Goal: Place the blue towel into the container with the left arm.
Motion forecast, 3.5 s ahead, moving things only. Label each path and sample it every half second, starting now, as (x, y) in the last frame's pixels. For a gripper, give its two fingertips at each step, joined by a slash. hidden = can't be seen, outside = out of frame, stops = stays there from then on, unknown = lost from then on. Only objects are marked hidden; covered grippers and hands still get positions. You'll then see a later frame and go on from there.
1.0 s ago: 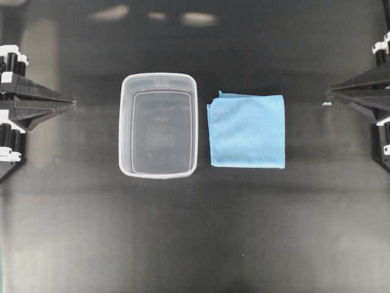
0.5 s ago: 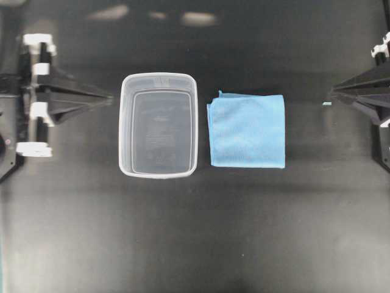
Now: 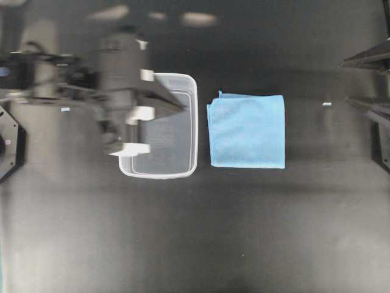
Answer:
blue towel: (247, 131) (247, 131) (247, 131) (248, 131) (242, 127) (204, 114) (163, 114) (164, 115)
robot's left gripper: (179, 103)/(179, 108) (237, 84)/(240, 129) (254, 114)/(256, 151) (250, 134)/(250, 148) (260, 118)/(260, 125) (197, 96)/(197, 103) (161, 102)/(161, 109) (160, 100)/(160, 115)
robot's right gripper: (350, 103)/(345, 58) (371, 107)/(361, 55) (377, 106)/(368, 53) (378, 105)/(368, 53) (378, 104)/(369, 52) (379, 102)/(370, 50) stops

